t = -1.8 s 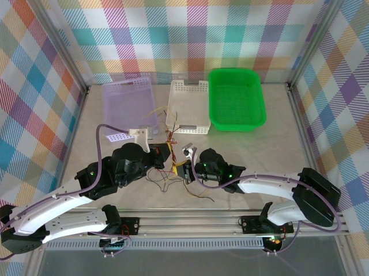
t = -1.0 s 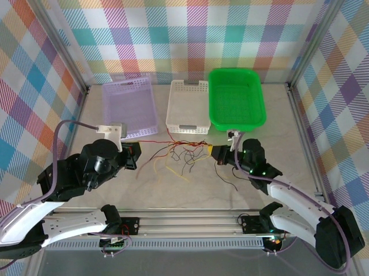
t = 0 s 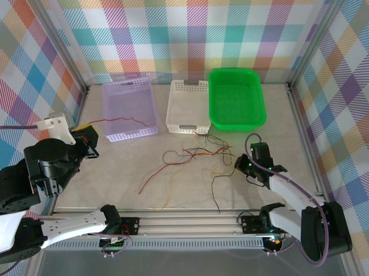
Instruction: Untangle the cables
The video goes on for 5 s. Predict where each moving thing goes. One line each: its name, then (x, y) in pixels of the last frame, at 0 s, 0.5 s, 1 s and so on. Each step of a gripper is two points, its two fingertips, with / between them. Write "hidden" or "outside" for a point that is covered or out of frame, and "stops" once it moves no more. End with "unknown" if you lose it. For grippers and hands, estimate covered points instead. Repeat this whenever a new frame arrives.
red cable: (116, 120) (115, 103) hidden hidden hidden hidden hidden (114, 102) (120, 108) (123, 114) (123, 114)
red cable: (209, 150) (220, 148) (222, 147) (222, 147) (220, 147) (219, 148) (217, 149) (214, 151) stops
black cable: (224, 173) (230, 174) (231, 175) (233, 177) (233, 178) (232, 178) (232, 180) stops
yellow cable: (223, 159) (232, 157) (233, 158) (232, 159) (230, 160) (229, 160) (227, 161) (224, 161) (223, 162) (222, 161) (220, 161)
robot's left gripper: (93, 125)/(93, 125) (110, 107)/(111, 107) (106, 92)/(107, 92) (120, 104)/(121, 104) (113, 81)/(113, 80) (123, 102)/(124, 102) (133, 120)/(133, 120) (137, 122)/(138, 122) (135, 122)/(144, 121) (126, 115)/(145, 110) (123, 120)/(145, 112)
robot's right gripper: (237, 162)/(237, 162) (247, 163)/(247, 163) (244, 162)/(244, 162) (241, 161)/(241, 161) (238, 160)/(238, 160) (238, 160)/(238, 160) (236, 162)/(236, 162) (233, 164)/(233, 164) (232, 162)/(232, 162) (231, 163)/(231, 163) (230, 160)/(230, 160)

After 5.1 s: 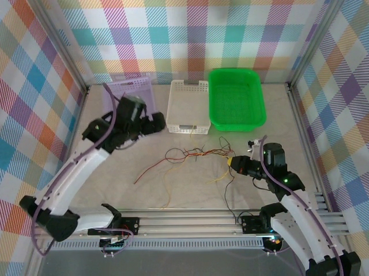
red cable: (211, 152) (209, 154) (205, 155) (205, 150) (204, 145) (203, 144) stops
black cable: (230, 182) (225, 181) (223, 181) (222, 180) (222, 180) (217, 172) (212, 164) (206, 156) (209, 153) (213, 143) (215, 140)
yellow cable: (219, 160) (213, 162) (210, 163) (210, 163) (209, 163) (206, 160) (202, 158) (199, 155) (201, 154) (205, 148) (205, 146)
tangled bundle of red, yellow and black cables: (187, 160) (183, 161) (180, 162) (183, 165) (186, 168) (187, 168) (189, 168) (191, 168) (191, 168) (194, 167) (194, 167)
robot's left gripper: (136, 126)/(159, 120) (166, 161)/(187, 161) (185, 158)/(200, 161) (192, 158)/(192, 158) (190, 157)/(190, 157) (165, 154)/(165, 154) (179, 149)/(179, 149) (194, 147)/(194, 147) (195, 148)/(195, 148) (198, 147)/(198, 147) (199, 148)/(199, 148)
robot's right gripper: (229, 161)/(229, 161) (223, 161)/(223, 161) (219, 163)/(219, 163) (221, 162)/(221, 162) (227, 157)/(227, 157) (239, 152)/(239, 152) (205, 159)/(209, 159) (198, 154)/(202, 154) (203, 148)/(206, 147) (202, 144)/(205, 143) (204, 143)/(204, 143)

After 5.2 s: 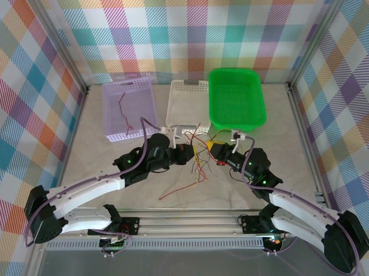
red cable: (200, 142) (188, 136) (176, 131) (164, 125) (165, 127) (165, 129) (166, 130) (167, 130) (167, 131) (171, 127) (176, 121)
black cable: (215, 141) (222, 132) (230, 124) (237, 115) (234, 103) (232, 91) (233, 94) (236, 100) (238, 106) stops
yellow cable: (205, 147) (194, 140) (182, 134) (171, 128) (172, 129) (172, 131) (173, 132) (174, 132) (175, 133) (179, 131) (184, 128)
tangled bundle of red, yellow and black cables: (194, 167) (183, 164) (172, 161) (161, 158) (162, 158) (162, 159) (163, 160) (163, 160) (164, 160) (169, 159) (175, 158)
robot's left gripper: (195, 149)/(195, 149) (160, 142)/(160, 142) (143, 136)/(143, 136) (149, 131)/(149, 131) (149, 135)/(149, 135) (151, 136)/(151, 136) (151, 136)/(151, 136) (152, 136)/(152, 136) (153, 137)/(153, 137) (156, 138)/(156, 138) (168, 133)/(168, 133)
robot's right gripper: (209, 142)/(209, 142) (235, 145)/(235, 145) (258, 134)/(258, 134) (247, 100)/(247, 100) (236, 61)/(236, 61) (232, 70)/(232, 70) (226, 98)/(226, 98) (225, 99)/(234, 102) (226, 87)/(238, 94) (210, 114)/(219, 119) (192, 165)/(198, 162)

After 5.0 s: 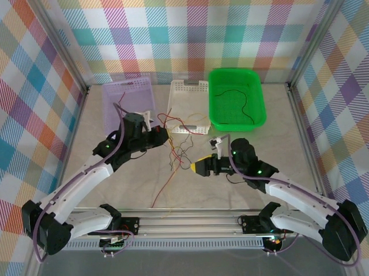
red cable: (176, 121) (190, 121) (184, 133) (184, 131) (184, 128) (180, 123) (176, 114) (176, 105) (158, 91) (140, 88) (134, 91)
yellow cable: (184, 128) (199, 129) (202, 128) (194, 139) (186, 151) (185, 153) (183, 160) (185, 160) (186, 159) (186, 159) (193, 158)
tangled bundle of red, yellow and black cables: (175, 158) (185, 158) (186, 159) (184, 164) (183, 169) (182, 170) (184, 171) (186, 170) (186, 170) (187, 169) (190, 168)
robot's left gripper: (168, 133)/(168, 133) (184, 134)/(184, 134) (182, 133)/(191, 130) (173, 130)/(187, 126) (172, 127)/(185, 124) (178, 126)/(178, 126) (171, 119)/(171, 119) (171, 105)/(171, 105) (152, 88)/(152, 88) (127, 86)/(127, 86) (126, 95)/(126, 95)
robot's right gripper: (191, 165)/(198, 162) (183, 154)/(190, 150) (187, 151)/(187, 151) (186, 159)/(186, 159) (184, 167)/(184, 167) (184, 167)/(184, 167) (190, 164)/(195, 160) (194, 162)/(201, 157) (197, 168)/(206, 166) (200, 164)/(200, 164) (204, 143)/(204, 143)

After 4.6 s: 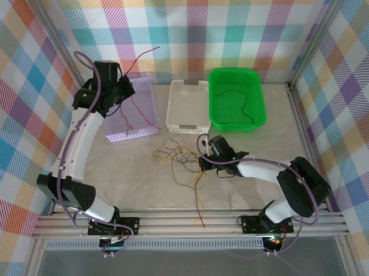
red cable: (136, 87) (133, 92) (131, 96) (127, 94) (124, 92) (127, 102) (126, 106) (126, 108) stops
yellow cable: (186, 159) (195, 158) (204, 157) (209, 156) (208, 158) (207, 159) (207, 159) (206, 159) (206, 160) (207, 156) (209, 133)
tangled bundle of red, yellow and black cables: (187, 168) (190, 167) (194, 166) stops
robot's left gripper: (126, 88)/(126, 88) (127, 97)/(127, 97) (124, 102)/(124, 102) (115, 91)/(115, 91) (112, 89)/(112, 89) (117, 107)/(117, 107) (120, 112)/(120, 112) (117, 110)/(122, 108) (114, 99)/(128, 90) (148, 129)/(163, 123) (171, 154)/(184, 152)
robot's right gripper: (200, 161)/(200, 161) (205, 140)/(205, 140) (213, 136)/(213, 136) (215, 140)/(215, 140) (212, 148)/(212, 148) (209, 151)/(209, 151) (208, 152)/(208, 152) (208, 153)/(208, 153) (207, 148)/(207, 148) (208, 129)/(208, 129) (210, 113)/(210, 113)

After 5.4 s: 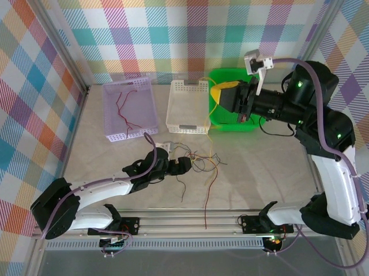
yellow cable: (210, 111) (203, 93) (197, 83) (190, 94) (190, 106) (190, 108) (189, 109) (189, 102) (191, 101) (192, 100) (193, 99)
robot's left gripper: (176, 163)/(190, 162) (177, 170)/(191, 171) (166, 175)/(180, 175) (156, 176)/(171, 175) (156, 177)/(170, 176) (155, 177)/(170, 176) (154, 178)/(169, 177) (153, 179)/(168, 178) (152, 180)/(167, 178) stops
robot's right gripper: (213, 90)/(213, 90) (209, 63)/(209, 63) (202, 46)/(202, 46) (191, 62)/(191, 62) (188, 85)/(188, 85) (190, 93)/(190, 93) (191, 98)/(191, 98) (193, 68)/(193, 68) (193, 87)/(193, 87) (193, 88)/(193, 88) (198, 69)/(198, 69)

